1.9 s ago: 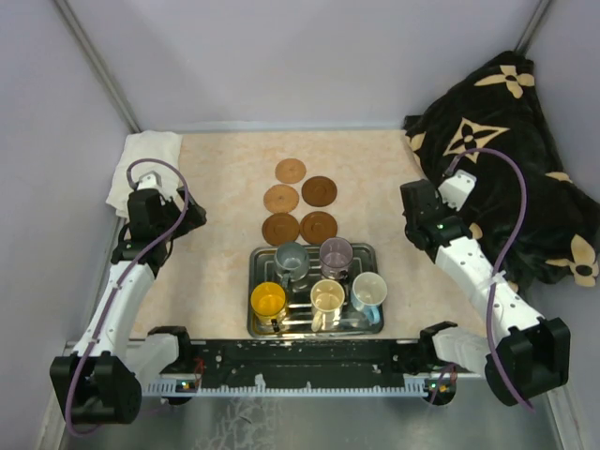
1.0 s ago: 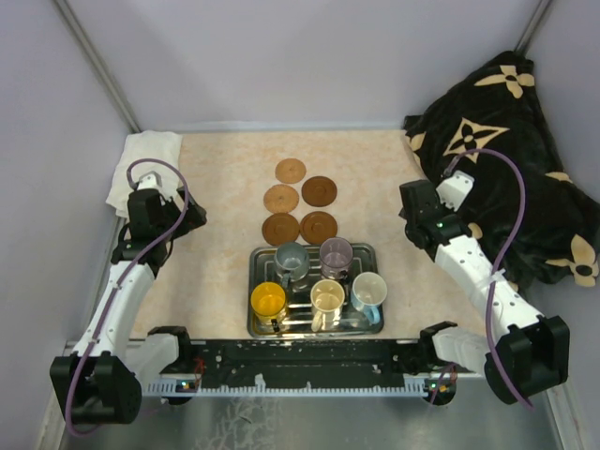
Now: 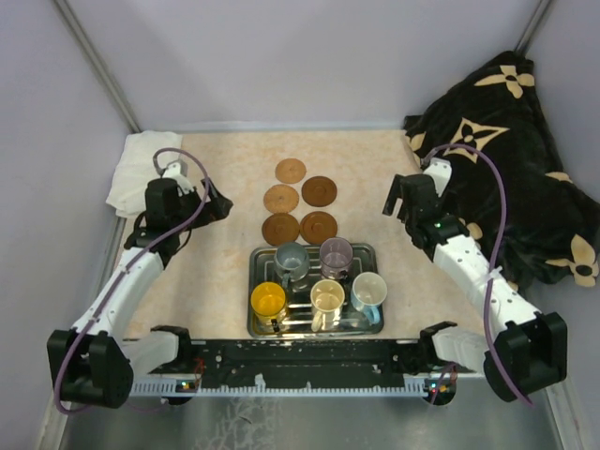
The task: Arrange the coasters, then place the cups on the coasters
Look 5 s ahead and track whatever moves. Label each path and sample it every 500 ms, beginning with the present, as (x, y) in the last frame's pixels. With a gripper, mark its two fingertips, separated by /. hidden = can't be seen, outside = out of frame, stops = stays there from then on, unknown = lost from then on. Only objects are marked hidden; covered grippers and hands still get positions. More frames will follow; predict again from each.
small light cork coaster: (291, 171) (291, 171) (291, 171) (291, 171) (291, 171) (292, 171) (300, 171) (312, 169) stops
dark brown wooden coaster: (319, 191) (319, 191) (319, 191) (319, 191) (319, 191) (319, 191) (322, 192) (340, 193) (371, 194) (384, 195) (386, 192)
robot's left gripper: (205, 211)/(231, 203) (228, 208)/(254, 202) (242, 195)/(268, 189) (252, 176)/(278, 172) (264, 164)/(287, 161) (273, 166)/(295, 162) (287, 172)/(306, 169) (305, 181)/(321, 181) (305, 189)/(321, 190) stops
robot's right gripper: (395, 202)/(429, 212) (382, 191)/(410, 196) (351, 170)/(368, 171) (327, 176)/(341, 175) (309, 181)/(313, 180) (313, 193)/(316, 192) (321, 194)/(323, 194) (347, 193)/(348, 193) (377, 193)/(378, 193) (390, 192)/(391, 192) (390, 189)/(391, 189)

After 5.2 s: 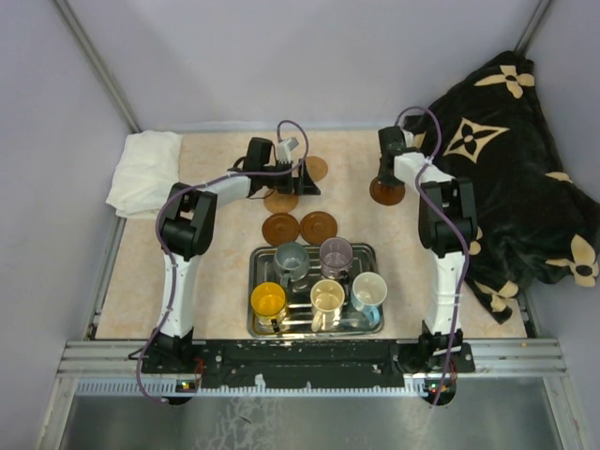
small light cork coaster: (312, 169) (312, 169) (312, 169) (312, 169) (312, 169) (312, 169) (318, 174) (329, 184) (336, 188) stops
light cork coaster: (281, 199) (280, 199) (276, 201) (272, 202) (272, 200) (273, 197) (273, 193) (277, 190) (293, 190) (297, 191) (302, 191)
robot's left gripper: (304, 193)/(320, 194) (303, 192)/(319, 193) (284, 190)/(301, 189) (269, 193)/(290, 193) (263, 198)/(286, 196) (261, 201)/(284, 199) (260, 193)/(285, 194) (265, 186)/(290, 189) (284, 187)/(308, 192) (285, 187)/(309, 193) (292, 187)/(315, 191)
robot's right gripper: (388, 186)/(389, 186) (386, 187)/(387, 187) (358, 162)/(361, 162) (329, 174)/(331, 173) (316, 162)/(323, 161) (303, 166)/(311, 165) (309, 174)/(315, 173) (325, 186)/(332, 185) (333, 189)/(339, 188) (334, 189)/(340, 189) (338, 189)/(345, 189)

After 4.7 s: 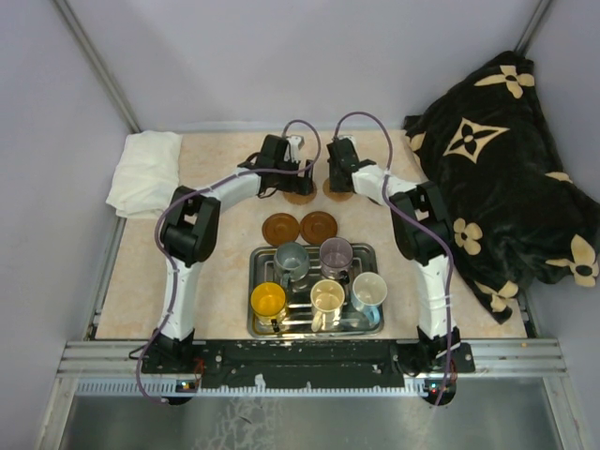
robot's left gripper: (290, 187)/(314, 191) (293, 187)/(316, 191) (295, 186)/(318, 190) (292, 188)/(315, 193) (288, 182)/(312, 187) (272, 204)/(297, 208) (261, 212)/(288, 215) (258, 214)/(285, 217) (246, 217)/(275, 220) (246, 228)/(274, 231) (249, 223)/(277, 226)
robot's right gripper: (336, 189)/(342, 189) (340, 189)/(346, 188) (340, 189)/(346, 188) (344, 194)/(351, 193) (342, 194)/(349, 193) (342, 195)/(348, 194) (339, 193)/(345, 193) (337, 192)/(343, 191) (334, 169)/(343, 168) (321, 198)/(329, 196) (324, 203)/(327, 202)

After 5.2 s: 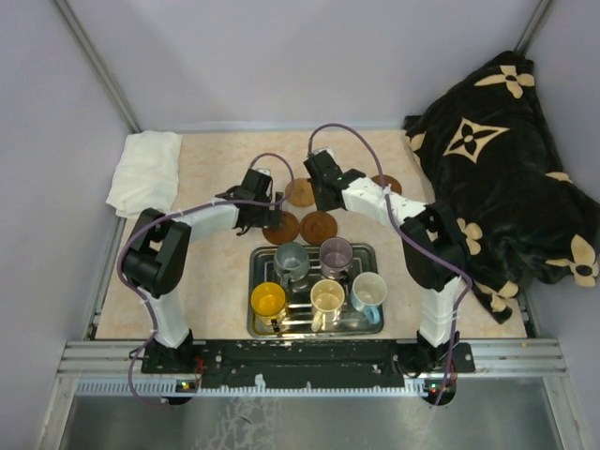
dark brown wooden coaster: (280, 228) (268, 225) (242, 217) (228, 214) (225, 214) (225, 214) (225, 213) (223, 208) (221, 202) stops
dark brown wooden coaster: (319, 228) (319, 229) (314, 227) (291, 224) (269, 218) (262, 210) (261, 204) stops
robot's left gripper: (248, 222)/(276, 223) (237, 224)/(265, 222) (207, 222)/(235, 215) (194, 223)/(221, 213) (191, 224)/(218, 213) (191, 223)/(218, 213) (192, 223)/(218, 212) (191, 215)/(217, 204) (189, 207)/(215, 198) (187, 207)/(214, 198) (185, 191)/(213, 181)
robot's right gripper: (324, 206)/(327, 205) (321, 216)/(323, 215) (311, 223)/(313, 222) (285, 223)/(288, 222) (261, 217)/(265, 215) (250, 210)/(258, 206) (248, 201)/(260, 195) (268, 171)/(283, 163) (297, 192)/(313, 185) (317, 179)/(335, 174) (334, 174)/(354, 171)

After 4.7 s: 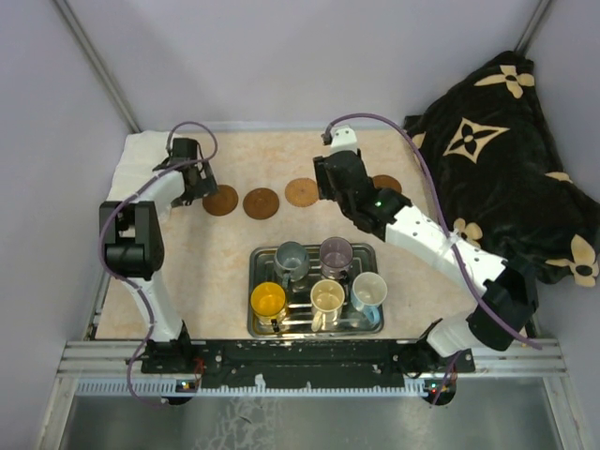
robot's left gripper: (183, 204)/(210, 194) (205, 193)/(234, 187) (235, 211)/(242, 210) (253, 222)/(253, 222) (258, 230)/(258, 230) (262, 222)/(262, 222) (263, 214)/(263, 214) (262, 221)/(262, 221) (242, 185)/(246, 185) (201, 172)/(210, 169) (191, 177)/(202, 172)
robot's right gripper: (324, 178)/(343, 173) (345, 178)/(361, 176) (374, 185)/(379, 185) (371, 186)/(379, 186) (369, 187)/(378, 188) (376, 188)/(381, 189) (377, 189)/(380, 190) (373, 187)/(387, 188) (391, 153)/(426, 165) (384, 144)/(417, 150) (381, 157)/(402, 159)

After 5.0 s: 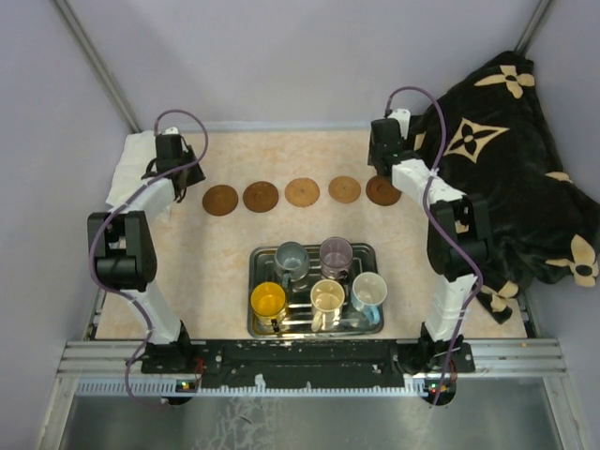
robot's left gripper: (191, 177)/(202, 173) (201, 184)/(209, 181) (214, 219)/(222, 216) (219, 229)/(226, 226) (219, 223)/(226, 220) (219, 220)/(227, 217) (219, 218)/(226, 215) (219, 216)/(226, 214) (218, 214)/(226, 212) (231, 226)/(239, 224) (244, 212)/(253, 210)
robot's right gripper: (381, 157)/(402, 159) (385, 172)/(402, 174) (391, 169)/(408, 172) (399, 170)/(411, 172) (401, 172)/(413, 175) stops

